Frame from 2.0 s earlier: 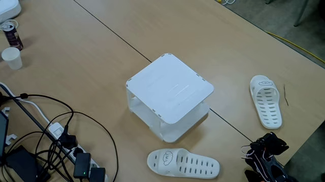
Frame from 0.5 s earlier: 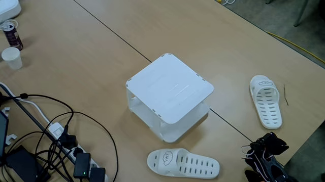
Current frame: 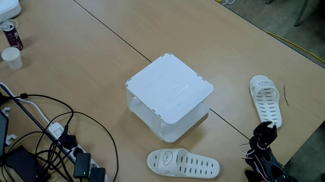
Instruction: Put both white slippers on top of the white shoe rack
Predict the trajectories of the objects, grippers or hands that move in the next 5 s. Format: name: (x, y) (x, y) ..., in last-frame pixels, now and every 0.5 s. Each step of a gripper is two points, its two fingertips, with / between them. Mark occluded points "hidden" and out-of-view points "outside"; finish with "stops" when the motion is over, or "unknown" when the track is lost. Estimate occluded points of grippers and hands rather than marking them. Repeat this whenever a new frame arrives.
gripper: (274, 122)/(273, 122) (269, 105)/(269, 105) (258, 92)/(257, 92) (252, 61)/(251, 61) (288, 71)/(288, 72) (296, 99)/(296, 99) (294, 109)/(293, 109) (285, 112)/(284, 112) (272, 108)/(272, 108) (288, 115)/(288, 116) (279, 117)/(279, 117)

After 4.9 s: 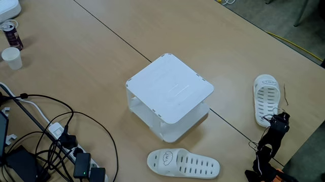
white slipper: (267, 100) (260, 97) (257, 95) stops
gripper: (283, 118)/(283, 118) (260, 108)/(260, 109) (242, 101)/(242, 101) (240, 92)/(240, 92) (218, 113)/(218, 114) (208, 127)/(208, 127) (203, 136)/(203, 136) (203, 138)/(204, 138) (204, 137)/(204, 137) (206, 139)/(206, 139) (207, 149)/(207, 150)

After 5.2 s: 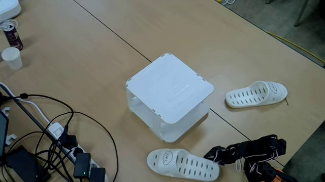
white slipper: (182, 165) (181, 168) (180, 172) (180, 173) (180, 173) (180, 173) (183, 173) (188, 174) (188, 176) (186, 177) (184, 176)
gripper: (204, 157)/(205, 157) (202, 180)/(202, 180) (193, 181)/outside (184, 156)/(186, 159) (179, 159)/(181, 162) (172, 159)/(175, 163) (172, 158)/(172, 158) (183, 177)/(183, 178) (178, 158)/(178, 158) (179, 164)/(180, 164) (179, 163)/(180, 164)

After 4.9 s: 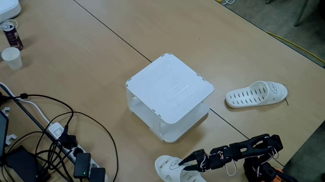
white slipper: (184, 178) (185, 166) (191, 151) (207, 133) (226, 121) (238, 115) (251, 115) (262, 117) (265, 119) (267, 121) (268, 122)
gripper: (179, 163)/(180, 164) (179, 150)/(179, 151) (189, 130)/(189, 131) (211, 110)/(211, 111) (239, 103)/(239, 103) (254, 103)/(253, 103) (268, 106)/(268, 106) (279, 109)/(278, 109) (280, 113)/(278, 113) (286, 93)/(281, 95) (299, 102)/(299, 102)

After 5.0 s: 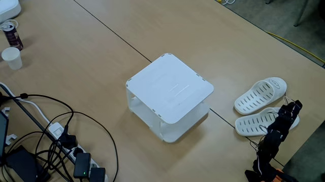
white slipper: (268, 122) (268, 122) (258, 121) (234, 124) (219, 129) (207, 137) (194, 144) (181, 152) stops
gripper: (299, 102)/(299, 102) (302, 108)/(302, 109) (292, 119)/(292, 119) (262, 118)/(262, 118) (242, 116)/(242, 116) (239, 123)/(239, 123) (217, 129)/(217, 130) (203, 146)/(203, 147) (201, 146)/(203, 150) (205, 139)/(206, 143) (203, 145)/(205, 149)

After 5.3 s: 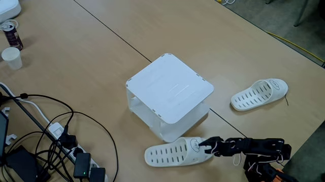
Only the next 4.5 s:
white slipper: (180, 152) (176, 153) (172, 155) (168, 156) (164, 157) (158, 158) (153, 147) (155, 117) (167, 88) (156, 98)
gripper: (199, 144)/(201, 148) (191, 144)/(194, 148) (186, 142)/(188, 146) (182, 147)/(185, 151) (179, 145)/(179, 146) (174, 156)/(174, 157) (173, 144)/(173, 145) (177, 113)/(176, 114) (188, 88)/(188, 89) (173, 95)/(173, 96)

